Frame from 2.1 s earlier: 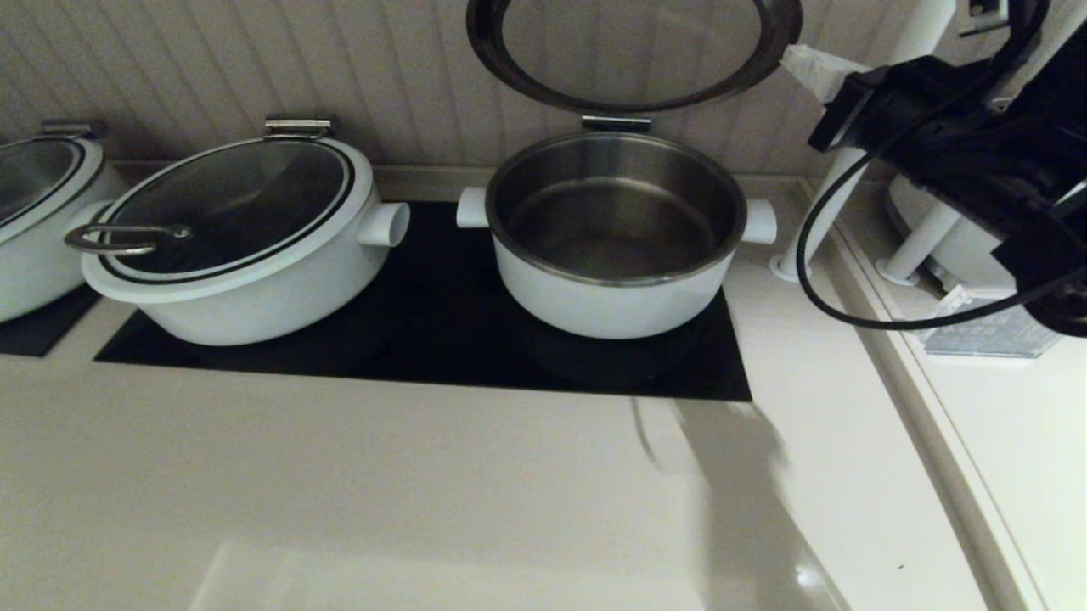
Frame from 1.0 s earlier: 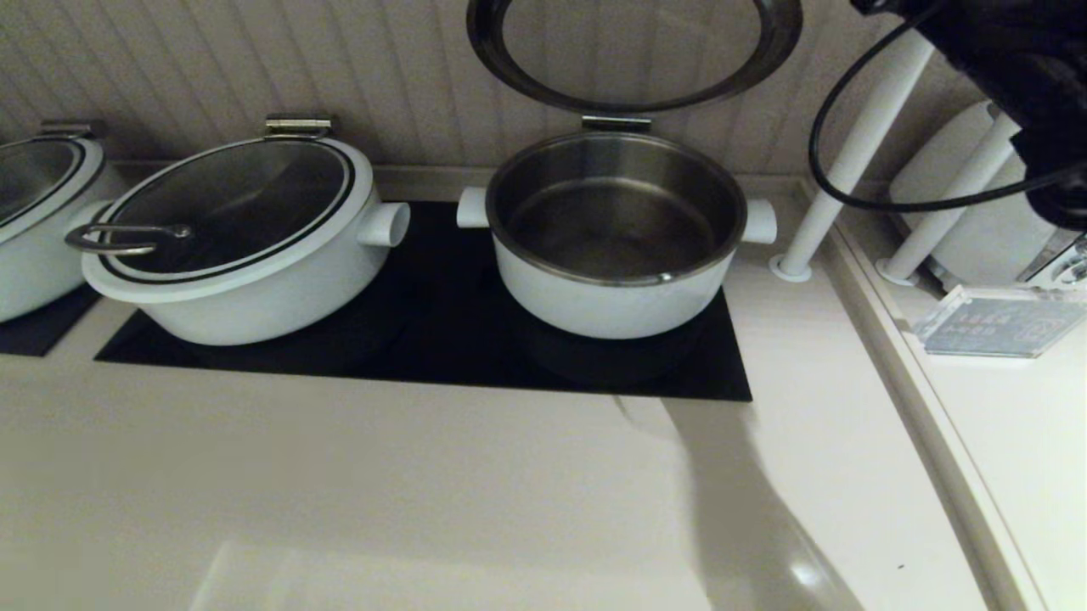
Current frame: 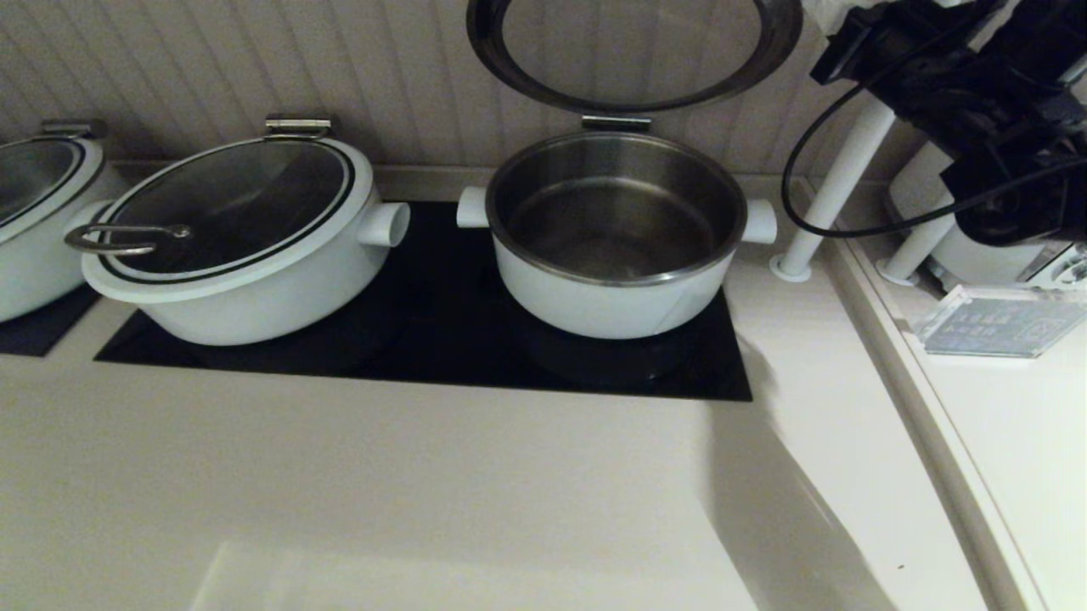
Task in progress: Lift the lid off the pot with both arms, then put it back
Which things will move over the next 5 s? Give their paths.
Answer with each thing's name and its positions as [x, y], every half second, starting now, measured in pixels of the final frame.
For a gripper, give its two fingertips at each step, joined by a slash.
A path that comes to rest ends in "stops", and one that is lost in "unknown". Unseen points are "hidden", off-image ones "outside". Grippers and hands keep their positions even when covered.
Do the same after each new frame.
glass pot lid with white rim and metal handle: [634, 15] [632, 20] [632, 36] [630, 53] [627, 81] [624, 101] [622, 116] [619, 131] [616, 149] [614, 163] [613, 176]
robot's right gripper: outside outside outside [781, 10]/[783, 9] [769, 55]/[771, 54] [757, 76]/[759, 75] [753, 93]/[756, 92] [741, 118]/[743, 117] [734, 134]/[736, 133] [730, 163]/[732, 161] [720, 179]/[722, 178]

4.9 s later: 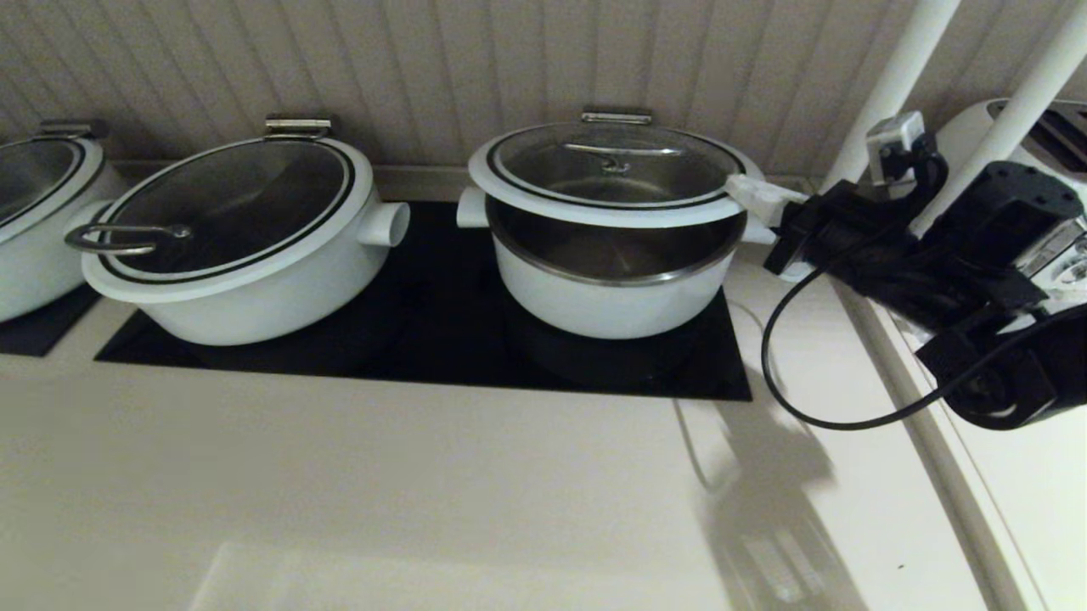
glass pot lid with white rim and metal handle: [613, 173] [613, 185] [612, 197] stops
robot's right gripper: [724, 176]/[726, 174] [709, 193]/[711, 192] [701, 213]/[703, 212] [693, 229]/[695, 228] [687, 240]/[688, 239] [693, 232]/[695, 231] [727, 207]/[729, 206] [800, 202]/[802, 200] [917, 217]/[920, 216] [1019, 317]/[1023, 316] [1048, 398]/[1052, 397]

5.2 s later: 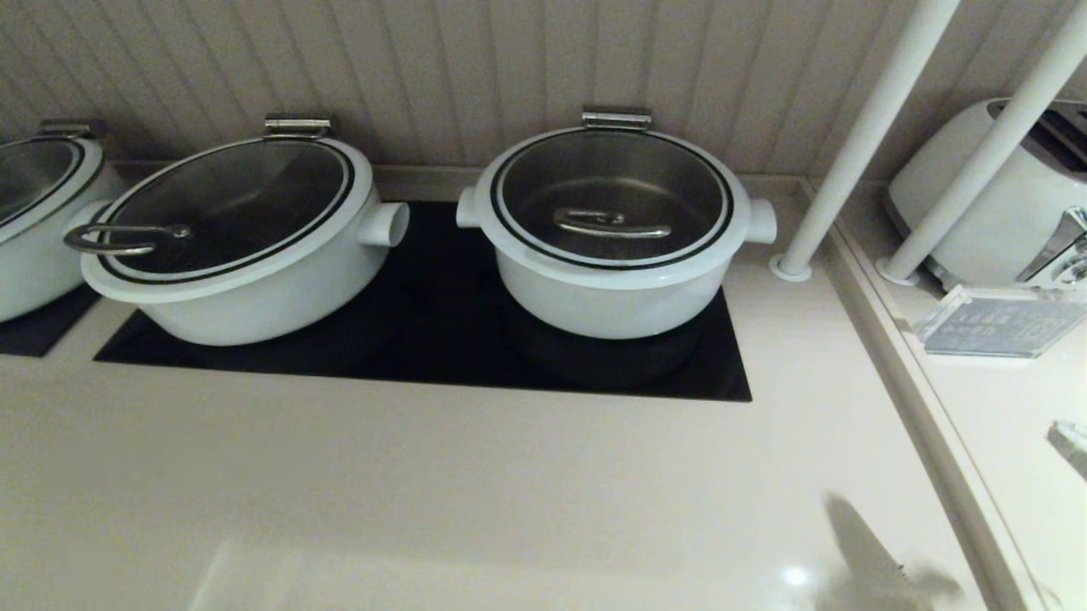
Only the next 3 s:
robot's right gripper: [1053, 421]/[1057, 419] outside outside outside stops

